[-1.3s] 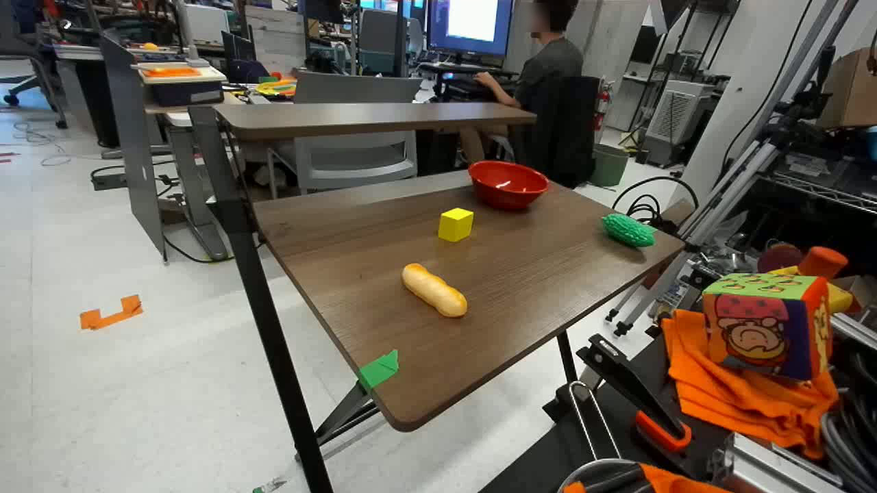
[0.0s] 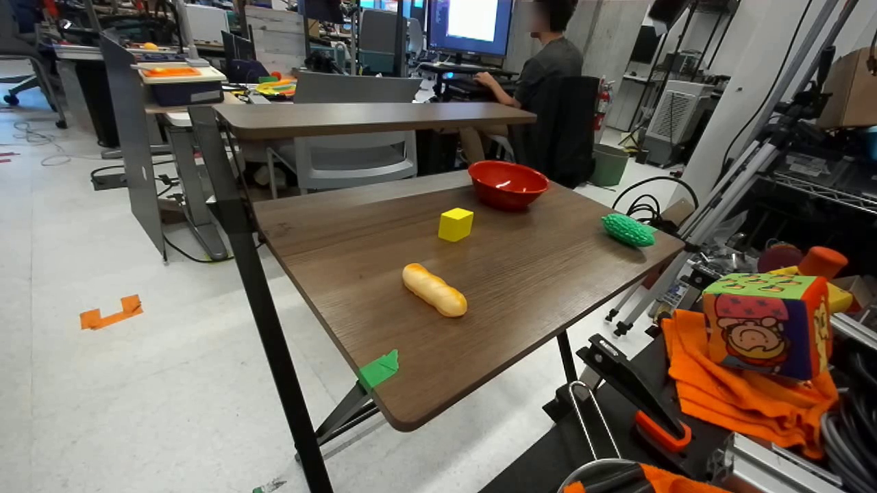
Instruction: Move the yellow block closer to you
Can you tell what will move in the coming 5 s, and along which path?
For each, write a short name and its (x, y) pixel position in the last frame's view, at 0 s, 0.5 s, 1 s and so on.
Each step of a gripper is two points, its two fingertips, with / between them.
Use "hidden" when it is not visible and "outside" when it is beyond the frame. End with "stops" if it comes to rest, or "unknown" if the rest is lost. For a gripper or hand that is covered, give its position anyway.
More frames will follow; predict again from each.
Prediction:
yellow block: (456, 225) (456, 225) (456, 225) (456, 225) (456, 225) (455, 226) (485, 230) (517, 235) (566, 251) (583, 259) (578, 260)
gripper: (656, 20)/outside (535, 120)/(489, 120) (481, 166)/(440, 179) (466, 188)/(426, 204) (471, 208)/(434, 227) (464, 225)/(441, 239) (463, 222)/(446, 233) (511, 233)/(495, 243) (568, 253)/(554, 264) (580, 260)/(565, 271) (578, 231)/(545, 252)

